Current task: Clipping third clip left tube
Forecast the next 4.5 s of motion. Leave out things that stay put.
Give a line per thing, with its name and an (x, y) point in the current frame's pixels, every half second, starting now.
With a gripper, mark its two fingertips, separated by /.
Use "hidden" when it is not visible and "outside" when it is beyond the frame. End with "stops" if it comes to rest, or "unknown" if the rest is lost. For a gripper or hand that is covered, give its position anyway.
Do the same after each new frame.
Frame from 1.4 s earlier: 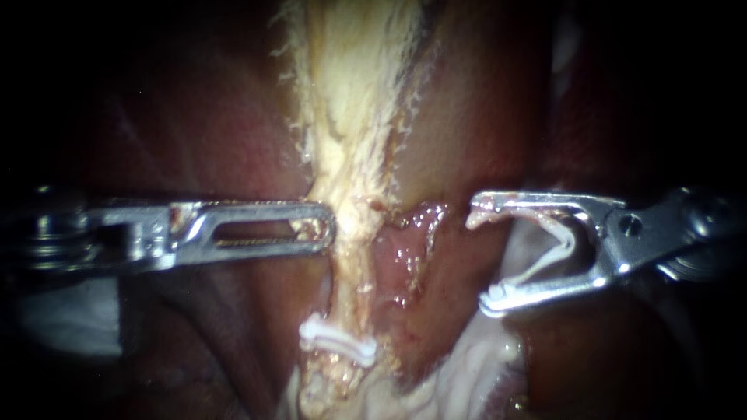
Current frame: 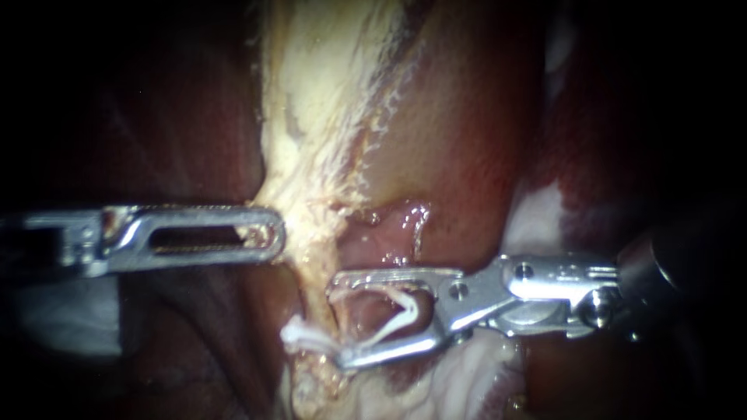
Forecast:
white V-shaped surgical clip: (376, 316) (352, 312) (334, 314) (343, 311) (340, 322) (325, 343) (311, 354) (303, 326) (302, 304) (311, 291)
white closed surgical clip: (315, 341) (307, 337) (298, 339) (303, 339) (304, 344) (302, 354) (301, 359) (306, 347) (311, 340) (317, 340)
yellowish tissue tube: (315, 303) (303, 303) (292, 305) (296, 305) (299, 307) (300, 312) (302, 314) (305, 306) (310, 302) (316, 302)
right gripper: (330, 283)/(340, 362) (316, 277)/(312, 355) (305, 278)/(291, 358) (310, 276)/(303, 354) (302, 288)/(304, 365) (282, 310)/(293, 389) (264, 323)/(281, 402) (251, 300)/(265, 370) (249, 285)/(258, 340) (260, 283)/(263, 313)

